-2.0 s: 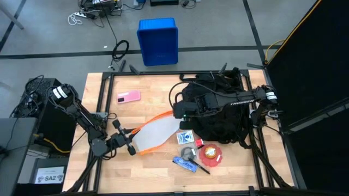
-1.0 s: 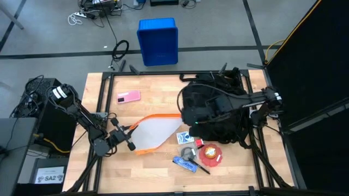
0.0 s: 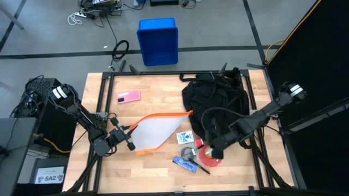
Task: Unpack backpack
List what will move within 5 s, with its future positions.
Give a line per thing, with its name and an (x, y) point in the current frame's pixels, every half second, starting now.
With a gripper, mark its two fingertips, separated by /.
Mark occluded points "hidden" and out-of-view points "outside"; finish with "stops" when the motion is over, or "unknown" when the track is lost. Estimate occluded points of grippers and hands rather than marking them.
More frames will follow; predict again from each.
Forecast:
white mesh pouch with orange zipper: (158, 131) (158, 131) (158, 132) (158, 132) (157, 132) (157, 133) (157, 134) (155, 132) (161, 137) stops
small orange jar: (210, 152) (210, 152) (210, 152) (205, 148) (188, 133) (179, 112) (178, 110) (179, 125) (179, 130) (178, 141) (177, 152)
robot's left gripper: (138, 124)/(138, 124) (138, 125)/(138, 125) (139, 125)/(139, 125) (139, 126)/(139, 126) (139, 127)/(139, 127) (140, 127)/(140, 127) (140, 127)/(140, 127) (140, 124)/(140, 124) (146, 138)/(146, 138) stops
robot's right gripper: (205, 144)/(205, 140) (208, 158)/(208, 145) (206, 158)/(208, 146) (205, 157)/(206, 148) (180, 143)/(179, 131) (173, 121)/(173, 111) (173, 118)/(174, 108) (175, 133)/(175, 123) (173, 133)/(173, 123) (176, 154)/(174, 144) (174, 164)/(171, 154)

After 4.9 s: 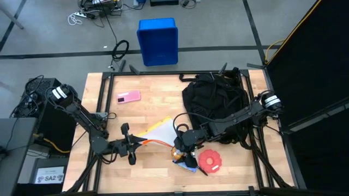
white mesh pouch with orange zipper: (162, 135) (161, 132) (160, 130) (159, 129) (158, 128) (158, 128) (159, 130) (161, 132) (162, 133) (163, 135) (164, 136)
small orange jar: (177, 154) (173, 145) (171, 143) (170, 139) (168, 135) (169, 135) (172, 138) (175, 141) (176, 143) (178, 146) (174, 148)
robot's left gripper: (147, 140)/(147, 140) (148, 141)/(148, 141) (148, 141)/(148, 141) (148, 141)/(148, 141) (149, 142)/(149, 142) (150, 142)/(150, 142) (150, 144)/(150, 144) stops
robot's right gripper: (175, 163)/(172, 153) (170, 155)/(168, 145) (167, 152)/(166, 142) (167, 150)/(165, 141) (164, 143)/(162, 133) (164, 139)/(164, 130) (169, 142)/(166, 132) (174, 147)/(169, 137) (176, 147)/(170, 139) (177, 149)/(171, 143) (173, 149)/(167, 145)

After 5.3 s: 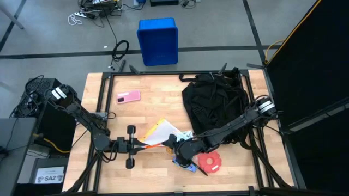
small orange jar: (171, 149) (170, 144) (175, 148) (171, 149) (171, 148) (172, 140) (172, 137) (172, 139) (172, 146) (172, 150) (171, 149)
robot's right gripper: (170, 148)/(164, 145) (168, 143)/(163, 139) (173, 147)/(168, 143) (167, 149)/(162, 146) (169, 147)/(163, 144) (170, 136)/(164, 134) (168, 131)/(163, 129) (169, 132)/(164, 130) (170, 144)/(166, 140) (170, 154)/(166, 149) (168, 149)/(164, 143)

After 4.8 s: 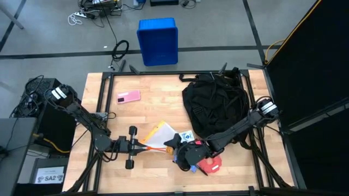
white mesh pouch with orange zipper: (162, 139) (161, 139) (162, 138) (160, 136) (154, 129) (154, 128) (155, 130) (156, 131) (156, 133) (156, 133) (158, 135)
small orange jar: (171, 149) (170, 148) (170, 150) (169, 150) (168, 144) (167, 141) (166, 138) (165, 135) (165, 134) (165, 135) hidden
robot's left gripper: (150, 148)/(150, 148) (150, 143)/(150, 143) (149, 135)/(149, 135) (151, 129)/(151, 129) (155, 130)/(155, 130) (157, 132)/(157, 132) (156, 136)/(156, 136) (155, 138)/(155, 138) (158, 142)/(158, 142) stops
robot's right gripper: (169, 150)/(165, 145) (167, 148)/(163, 142) (168, 151)/(164, 145) (167, 151)/(163, 146) (165, 146)/(162, 140) (165, 136)/(162, 129) (165, 130)/(163, 123) (164, 133)/(161, 125) (160, 134)/(157, 127) (160, 135)/(157, 126) (167, 137)/(164, 129)

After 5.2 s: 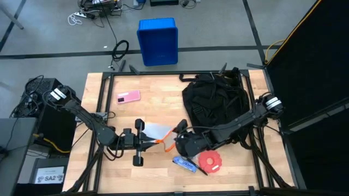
white mesh pouch with orange zipper: (159, 136) (159, 136) (160, 136) (159, 135) (159, 135) (158, 135) (158, 136) (155, 143) (154, 151) (157, 141) (157, 123)
small orange jar: hidden hidden hidden hidden hidden hidden (171, 142) (167, 146) (169, 147) (175, 134) (173, 120)
blue wrapped snack bar: (185, 164) (185, 164) (185, 164) (185, 164) (185, 164) (185, 164) (185, 164) (185, 164) (187, 170) (190, 179) (190, 179)
robot's left gripper: (159, 141)/(159, 141) (159, 141)/(159, 141) (159, 141)/(159, 141) (160, 140)/(160, 140) (160, 139)/(160, 139) (160, 139)/(160, 139) (160, 139)/(160, 139) (160, 137)/(160, 137) (148, 131)/(148, 131) (143, 126)/(143, 126) (139, 129)/(139, 129)
robot's right gripper: (175, 137)/(172, 129) (185, 138)/(184, 131) (180, 151)/(179, 142) (175, 154)/(174, 147) (174, 154)/(173, 148) (169, 157)/(169, 150) (167, 155)/(167, 153) (167, 167)/(167, 167) (173, 171)/(173, 171) (172, 143)/(172, 143) (177, 121)/(177, 121)

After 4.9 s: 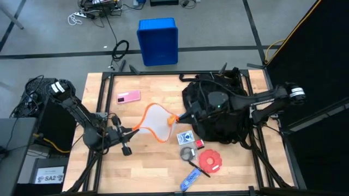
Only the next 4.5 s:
white mesh pouch with orange zipper: (156, 123) (160, 124) (156, 120) (156, 118) (157, 116) stops
small orange jar: (172, 120) (175, 119) (166, 122) (165, 121) (165, 120) (166, 119) stops
robot's right gripper: (176, 122)/(176, 122) (173, 121)/(173, 121) (173, 116)/(173, 116) (177, 115)/(177, 115) (177, 112)/(177, 108) (183, 122)/(182, 112) (191, 134)/(190, 123) (190, 131)/(190, 123) (190, 140)/(188, 132) (187, 141)/(185, 129)

